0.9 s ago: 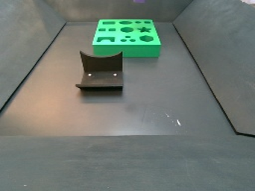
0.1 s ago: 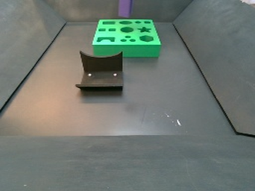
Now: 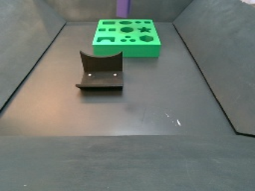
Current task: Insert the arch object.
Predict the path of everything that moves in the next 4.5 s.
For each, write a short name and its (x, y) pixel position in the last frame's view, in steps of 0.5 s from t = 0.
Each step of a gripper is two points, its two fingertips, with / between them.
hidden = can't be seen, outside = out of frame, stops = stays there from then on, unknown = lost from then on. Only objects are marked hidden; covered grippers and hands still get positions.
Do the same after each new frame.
purple arch block: (124, 7) (115, 8) (114, 8) (113, 8) (111, 10) (107, 14) (103, 18) (103, 20) (103, 24) (102, 27)
robot gripper: outside outside outside outside outside outside (102, 2)/(102, 1) (102, 8)/(103, 6) (102, 15)/(103, 13) (102, 21)/(102, 18)

